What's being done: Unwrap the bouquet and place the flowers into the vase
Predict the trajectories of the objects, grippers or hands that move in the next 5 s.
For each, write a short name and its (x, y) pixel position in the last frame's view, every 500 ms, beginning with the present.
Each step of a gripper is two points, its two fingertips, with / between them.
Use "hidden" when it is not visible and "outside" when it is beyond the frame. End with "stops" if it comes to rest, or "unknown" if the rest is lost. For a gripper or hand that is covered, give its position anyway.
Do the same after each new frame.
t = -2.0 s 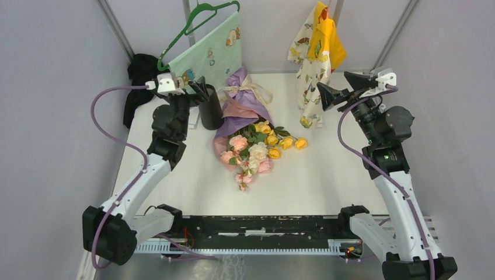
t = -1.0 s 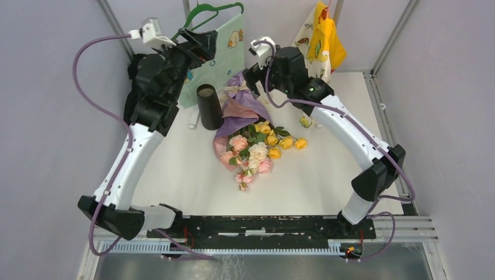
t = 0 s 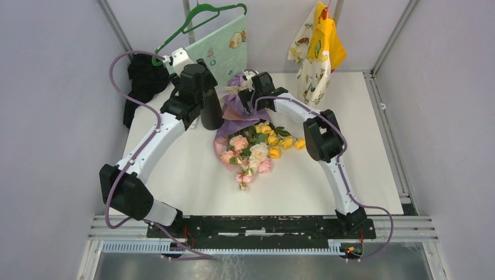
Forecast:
pink and yellow flowers: (256, 147) (258, 146) (277, 166) (289, 194) (289, 196) (289, 196) (287, 198) (258, 191) (246, 173) (236, 150) (236, 153)
purple and pink wrapping paper: (241, 114) (241, 118) (261, 132) (272, 156) (276, 156) (278, 155) (281, 157) (283, 157) (284, 159) stops
cream ribbon: (246, 91) (241, 91) (260, 105) (269, 124) (279, 129) (284, 128) (293, 132) (306, 145) (306, 172) (297, 187) (296, 187)
robot's left gripper: (191, 83)/(208, 74) (191, 84)/(208, 75) (195, 86)/(212, 78) (218, 97)/(235, 92) (247, 136)/(257, 137) (271, 172)/(271, 172) (278, 174)/(278, 174) (258, 154)/(258, 154) (264, 143)/(264, 143) (276, 134)/(276, 134) (253, 118)/(253, 118)
robot's right gripper: (247, 109)/(262, 102) (251, 110)/(256, 109) (273, 124)/(275, 124) (282, 152)/(290, 149) (279, 124)/(294, 117) (276, 100)/(276, 100) (272, 119)/(272, 119) (301, 133)/(301, 133) (312, 153)/(312, 153) (309, 171)/(309, 171) (291, 149)/(305, 144)

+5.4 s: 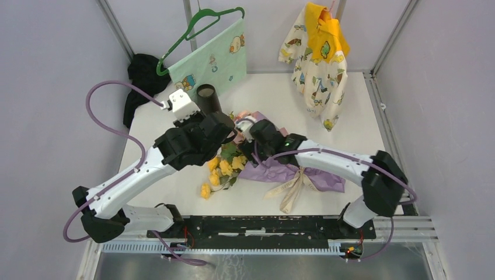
pink and yellow flowers: (236, 155) (238, 154) (248, 148) (261, 131) (258, 109) stops
purple and pink wrapping paper: (285, 162) (286, 164) (293, 169) (299, 164) (289, 148) (290, 145) stops
cream ribbon: (295, 186) (294, 188) (296, 195) (304, 187) (283, 167) (286, 162) (283, 165) (283, 166) (283, 166) (280, 166) (283, 159)
robot's left gripper: (197, 114)/(197, 114) (182, 121)/(182, 121) (180, 123)/(180, 123) (185, 122)/(185, 122) (195, 119)/(195, 119) (216, 120)/(217, 120) (226, 121)/(227, 121) (236, 124)/(237, 124) (244, 124)/(245, 123) (271, 126)/(271, 126) (280, 137)/(280, 137)
robot's right gripper: (250, 157)/(263, 144) (235, 169)/(245, 154) (256, 161)/(257, 159) (261, 138)/(263, 137) (250, 110)/(254, 108) (260, 87)/(282, 79) (285, 150)/(297, 145) (292, 164)/(301, 160) (293, 172)/(295, 170) (286, 159)/(287, 159) (289, 135)/(289, 135)

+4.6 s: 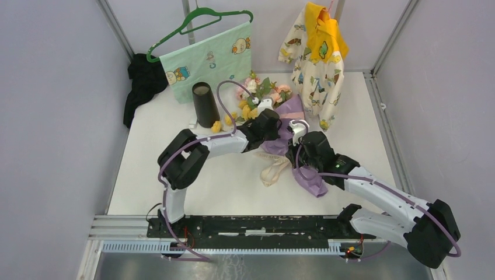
purple and pink wrapping paper: (292, 143) (292, 145) (292, 144) (287, 143) (283, 143) stops
cream ribbon: (279, 166) (284, 156) (297, 149) (295, 153) (293, 157) (291, 161) (293, 161) (300, 160) (304, 154) (301, 150) (298, 148)
robot's left gripper: (276, 131)/(276, 131) (281, 137)/(281, 137) (282, 135)/(282, 135) (281, 134)/(281, 134) (255, 118)/(255, 118) (233, 122)/(233, 122) (230, 126)/(230, 126) (230, 131)/(230, 131) (234, 135)/(234, 135) (260, 148)/(262, 148) (281, 164)/(282, 165)
robot's right gripper: (286, 154)/(286, 154) (293, 122)/(293, 122) (350, 89)/(350, 89) (396, 98)/(398, 99) (358, 109)/(371, 112) (283, 162)/(294, 154) (283, 163)/(283, 163) (272, 123)/(273, 123) (276, 73)/(288, 69) (292, 125)/(311, 118) (300, 155)/(316, 150)

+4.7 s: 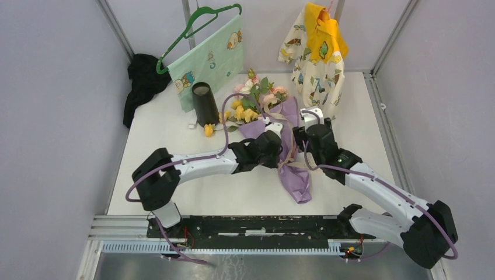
purple and pink wrapping paper: (279, 142) (279, 142) (279, 142) (281, 141) (285, 139) (285, 139) (285, 139) (285, 139) (284, 138) (285, 137) (288, 137)
robot's left gripper: (277, 159)/(279, 159) (282, 165)/(283, 166) (278, 164)/(278, 164) (272, 162)/(273, 162) (252, 157)/(252, 157) (274, 157)/(279, 159) (282, 160)/(288, 163) (289, 156)/(294, 159) (279, 154)/(280, 154) (235, 145)/(236, 145) (240, 149)/(247, 149)
robot's right gripper: (301, 137)/(320, 132) (297, 159)/(310, 154) (288, 160)/(297, 156) (292, 156)/(292, 156) (310, 150)/(310, 150) (309, 152)/(309, 152) (308, 152)/(308, 152) (306, 151)/(306, 151) (310, 150)/(310, 150) (328, 146)/(328, 146) (328, 147)/(328, 147)

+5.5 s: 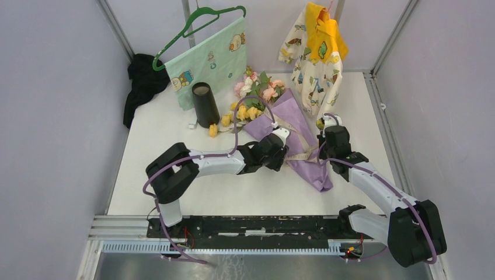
purple and pink wrapping paper: (291, 136) (291, 136) (289, 135) (286, 134) (286, 137) (285, 138) (285, 138) (285, 138) (285, 140) (280, 147) (274, 155)
cream ribbon: (299, 146) (299, 145) (299, 142) (293, 137) (283, 147) (250, 148) (228, 156) (217, 164) (217, 164) (212, 165) (207, 166)
robot's left gripper: (273, 157)/(282, 162) (286, 155)/(292, 159) (275, 155)/(275, 155) (250, 151)/(250, 151) (215, 154)/(215, 154) (188, 135)/(188, 135) (161, 148)/(175, 137) (169, 147)/(187, 134) (183, 142)/(201, 132) (180, 142)/(198, 131) (174, 142)/(192, 130)
robot's right gripper: (323, 148)/(323, 148) (321, 146)/(321, 146) (322, 144)/(322, 144) (323, 144)/(323, 144) (343, 142)/(343, 142) (326, 141)/(329, 141) (303, 135)/(312, 134) (297, 137)/(308, 134) (291, 143)/(302, 139) (259, 167)/(267, 162) (238, 192)/(244, 184)

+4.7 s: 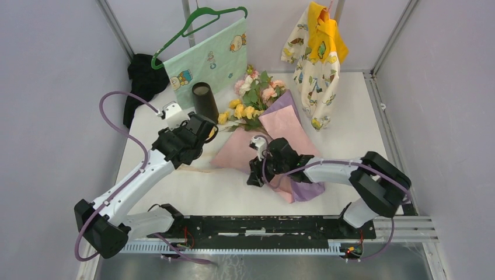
robot's left gripper: (177, 142)/(195, 131) (177, 144)/(194, 132) (210, 149)/(227, 143) (227, 163)/(244, 162) (230, 162)/(246, 160) stops
robot's right gripper: (247, 183)/(254, 176) (240, 179)/(248, 168) (287, 145)/(303, 139) (304, 153)/(321, 151) (300, 155)/(310, 154) (309, 150)/(309, 150) (342, 137)/(342, 137) (362, 140)/(366, 141) (306, 144)/(322, 141) (315, 153)/(330, 154) (304, 152)/(310, 152)

